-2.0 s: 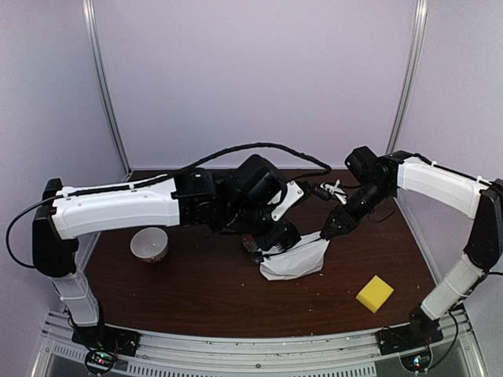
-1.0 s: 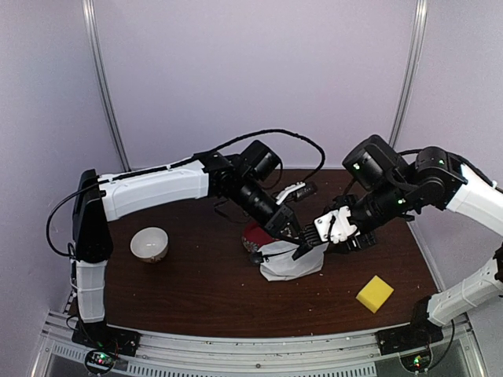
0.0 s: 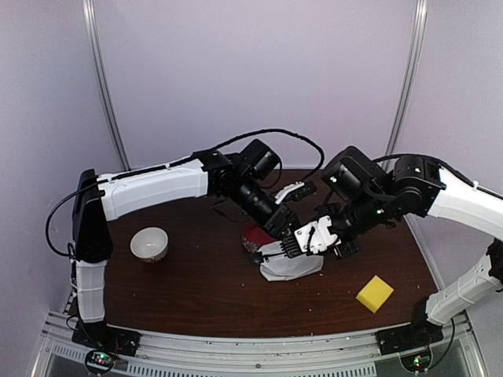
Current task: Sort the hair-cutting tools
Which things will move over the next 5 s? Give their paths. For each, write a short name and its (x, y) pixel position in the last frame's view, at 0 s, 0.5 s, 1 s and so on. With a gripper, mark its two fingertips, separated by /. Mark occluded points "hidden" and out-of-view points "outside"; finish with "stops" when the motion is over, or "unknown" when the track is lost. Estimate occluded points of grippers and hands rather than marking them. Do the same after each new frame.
robot's left gripper: (298, 241)/(304, 244) (274, 222)/(285, 232) (276, 241)/(285, 256) (273, 234)/(283, 249) (284, 239)/(293, 253) (287, 239)/(296, 254) (281, 231)/(287, 242) (289, 239)/(289, 240) (292, 243)/(292, 244) stops
robot's right gripper: (308, 254)/(304, 246) (327, 245)/(325, 238) (340, 244)/(339, 237) (337, 246)/(336, 239) (337, 246)/(336, 239) (337, 247)/(336, 240) (336, 248)/(335, 240) (329, 245)/(328, 238) (308, 255)/(306, 248) (302, 249)/(300, 243) (302, 250)/(300, 243)

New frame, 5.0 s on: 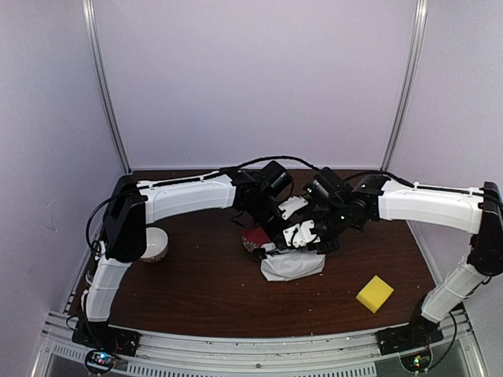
yellow sponge: (375, 294) (375, 294) (375, 294) (375, 294) (375, 294) (369, 265) (355, 228) (336, 226) (325, 227) stops
robot's left gripper: (293, 243)/(293, 243) (293, 244)/(294, 244) (289, 237)/(297, 245) (287, 204)/(296, 215) (284, 209)/(293, 221) (286, 209)/(295, 221) (305, 189)/(320, 200) (308, 207)/(322, 209) (313, 222)/(324, 220) (316, 229)/(323, 227) (318, 229)/(324, 227)
robot's right gripper: (302, 250)/(300, 243) (310, 252)/(305, 238) (351, 269)/(349, 252) (384, 292)/(384, 277) (385, 289)/(386, 277) (380, 279)/(380, 279) (367, 223)/(368, 223) (342, 218)/(342, 217) (335, 219)/(335, 218) stops

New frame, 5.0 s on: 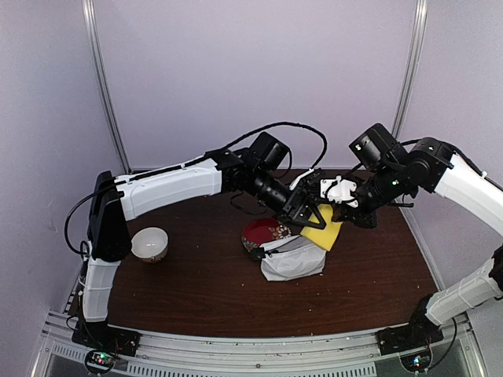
yellow sponge: (321, 227) (318, 227) (292, 222) (299, 234) (303, 235) (300, 240) (300, 241) (300, 243) (300, 247) (302, 252) (301, 254)
robot's left gripper: (318, 229)/(324, 227) (318, 229)/(318, 229) (289, 224)/(290, 224) (296, 236)/(296, 236) (299, 236)/(300, 237) (297, 236)/(297, 237) (291, 239)/(291, 240) (290, 242)/(291, 243) (296, 247)/(297, 247) (296, 244)/(302, 252) (276, 231)/(288, 242)
robot's right gripper: (332, 220)/(332, 218) (334, 223)/(334, 210) (338, 232)/(343, 225) (330, 234)/(334, 232) (330, 235)/(336, 233) (328, 236)/(329, 236) (327, 234)/(327, 234) (329, 231)/(329, 231) (329, 232)/(330, 232) (339, 223)/(341, 222) (340, 230)/(342, 222)

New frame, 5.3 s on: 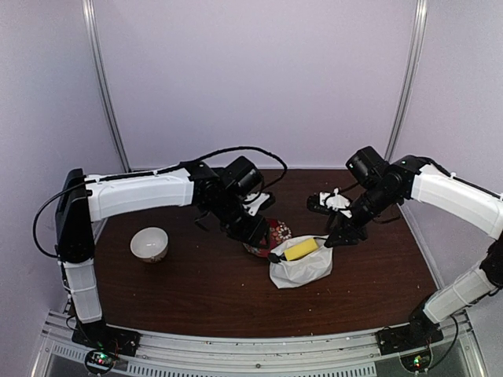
white zippered pouch: (302, 262) (302, 262) (302, 262) (300, 261) (296, 259) (288, 261) (267, 275) (255, 285) stops
yellow sponge: (301, 254) (301, 254) (302, 255) (301, 254) (297, 251) (291, 254) (274, 268) (262, 280) (262, 280) (262, 281) hidden
robot's left gripper: (254, 243)/(269, 248) (270, 255)/(278, 255) (270, 259)/(277, 259) (273, 262)/(273, 262) (272, 258)/(272, 258) (264, 261)/(264, 261) (226, 283)/(226, 283) (216, 256)/(226, 264) (265, 257)/(269, 274) (271, 271)/(272, 284) (271, 269)/(272, 274)
robot's right gripper: (326, 246)/(325, 232) (308, 250)/(307, 235) (301, 249)/(300, 238) (308, 255)/(308, 252) (303, 241)/(303, 240) (302, 248)/(305, 234) (310, 254)/(315, 236) (304, 256)/(308, 251) (303, 274)/(305, 272) (298, 278)/(299, 277) (298, 278)/(298, 278)

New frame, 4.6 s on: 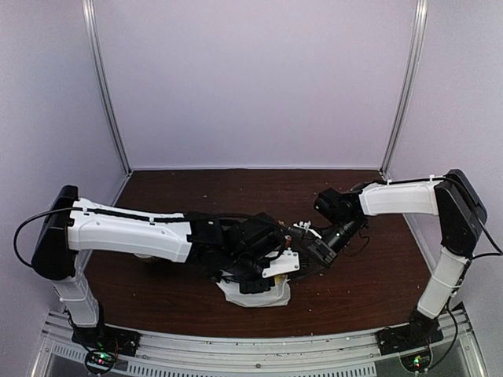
white zippered pouch: (255, 285) (256, 283) (256, 282) (255, 281) (255, 281) (260, 273) (264, 269) (268, 267) stops
yellow sponge: (263, 281) hidden hidden hidden hidden hidden (268, 263) stops
robot's left gripper: (271, 271)/(272, 283) (271, 270)/(272, 273) (271, 268)/(271, 268) (270, 266)/(270, 266) (269, 267)/(269, 267) (264, 265)/(264, 265) (262, 266)/(266, 275) (241, 237)/(255, 253) (219, 254)/(234, 260) (236, 259)/(238, 260) (240, 261)/(240, 261)
robot's right gripper: (298, 277)/(298, 277) (298, 278)/(298, 278) (299, 273)/(301, 271) (290, 270)/(293, 271) (287, 268)/(289, 270) (289, 269)/(289, 269) (293, 268)/(293, 268) (308, 255)/(310, 251) (297, 248)/(297, 239) (293, 269)/(292, 260) (292, 264)/(292, 263)

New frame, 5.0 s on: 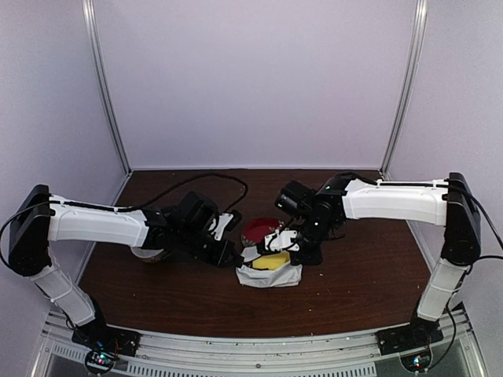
white zippered pouch: (269, 266) (276, 270) (274, 277) (273, 277) (273, 275) (273, 274) (272, 273) (274, 272) (270, 268) stops
yellow sponge: (271, 262) (278, 263) (275, 271) (275, 271) (275, 269) (275, 267) (274, 266) (275, 265) (272, 264) (270, 263) (269, 258)
robot's right gripper: (293, 264)/(293, 263) (301, 260)/(301, 259) (306, 266)/(304, 251) (279, 279)/(279, 265) (280, 270)/(282, 261) (281, 267)/(281, 264) (281, 271)/(283, 257) (274, 267)/(275, 261) (270, 280)/(273, 268) (267, 280)/(268, 271) (270, 271)/(270, 270)

